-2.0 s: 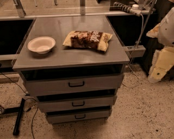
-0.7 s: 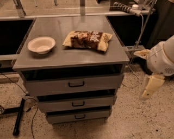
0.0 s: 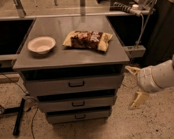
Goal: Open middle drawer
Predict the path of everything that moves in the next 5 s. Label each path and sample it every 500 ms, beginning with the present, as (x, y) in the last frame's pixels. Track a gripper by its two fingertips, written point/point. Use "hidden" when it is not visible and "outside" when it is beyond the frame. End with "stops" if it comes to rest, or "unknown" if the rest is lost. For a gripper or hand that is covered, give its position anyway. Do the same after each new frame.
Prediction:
robot gripper: (126, 67)/(131, 109) (122, 72)/(126, 112) (119, 78)/(121, 116) (116, 84)/(116, 119) (114, 88)/(114, 121) (111, 91)/(111, 122) (106, 93)/(108, 123) (103, 95)/(106, 124) (103, 94)/(105, 123) (102, 92)/(104, 120) (101, 90)/(103, 117)

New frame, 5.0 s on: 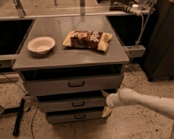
gray drawer with black handle: (77, 102) (77, 102) (77, 102) (77, 102) (77, 102) (77, 103) (77, 104) (77, 105) stops
robot gripper: (101, 90)/(103, 117) (102, 89)/(102, 114) (102, 90)/(102, 111) (102, 92)/(101, 108) (101, 94)/(101, 106) (102, 97)/(101, 106) (102, 99)/(101, 108) (103, 101)/(102, 110) (103, 100)/(102, 110) (103, 101)/(102, 111) (104, 102)/(103, 113)

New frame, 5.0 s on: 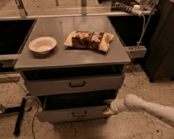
gray drawer with black handle: (77, 106) (76, 107) (76, 108) (76, 108) (76, 108) (76, 109) (76, 112) (76, 113) (76, 114) (76, 115) (76, 116)
robot gripper: (104, 102)/(103, 113) (103, 104)/(103, 114) (103, 105)/(103, 116) (103, 105)/(103, 116) (103, 104)/(103, 116) (103, 105)/(103, 119) (104, 109)/(105, 128) (104, 115)/(105, 127) (104, 117)/(105, 127) (104, 119)/(105, 129) (105, 120)/(105, 130)

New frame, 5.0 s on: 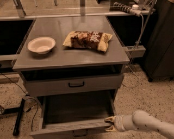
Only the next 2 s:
robot gripper: (105, 120)/(105, 130) (106, 119)/(107, 132) (107, 121)/(108, 134) (107, 122)/(109, 135) (109, 116)/(111, 138)

